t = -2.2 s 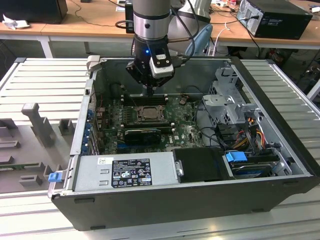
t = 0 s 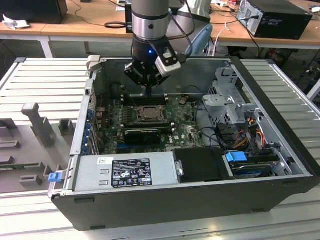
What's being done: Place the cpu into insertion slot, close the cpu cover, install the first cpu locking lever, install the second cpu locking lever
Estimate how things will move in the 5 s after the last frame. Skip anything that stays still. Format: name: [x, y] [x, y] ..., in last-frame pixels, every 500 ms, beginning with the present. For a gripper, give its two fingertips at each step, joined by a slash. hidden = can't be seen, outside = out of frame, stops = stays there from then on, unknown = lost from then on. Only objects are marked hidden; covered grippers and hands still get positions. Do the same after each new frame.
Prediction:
gripper: [149, 97]/[148, 97] [141, 97]/[141, 97] [129, 98]/[129, 98] [124, 99]/[123, 99] [123, 98]/[123, 98] [123, 97]/[123, 97] [123, 96]/[123, 96] [124, 96]/[124, 96] [126, 96]/[126, 96] [128, 96]/[128, 96] [130, 96]/[130, 96]

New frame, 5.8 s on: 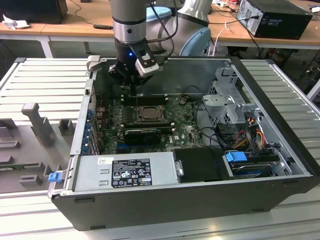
metal cpu locking lever: [137, 99] [142, 100] [147, 102] stops
gripper: [134, 96]/[133, 96] [138, 96]/[137, 96] [140, 96]/[140, 96] [143, 96]/[142, 96] [144, 96]/[144, 96] [145, 96]/[145, 96] [146, 96]/[145, 96] [146, 95]/[146, 95] [148, 97]/[148, 97] stops

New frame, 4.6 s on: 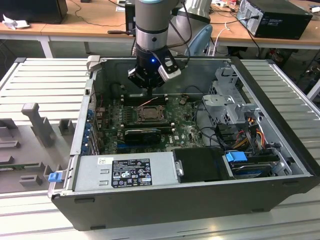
gripper: [149, 97]/[149, 97] [150, 98]/[150, 98] [151, 99]/[151, 99] [153, 101]/[152, 101] [154, 101]/[154, 101] [154, 102]/[154, 102] [154, 102]/[154, 102] [154, 102]/[154, 102] [154, 104]/[154, 104] stops

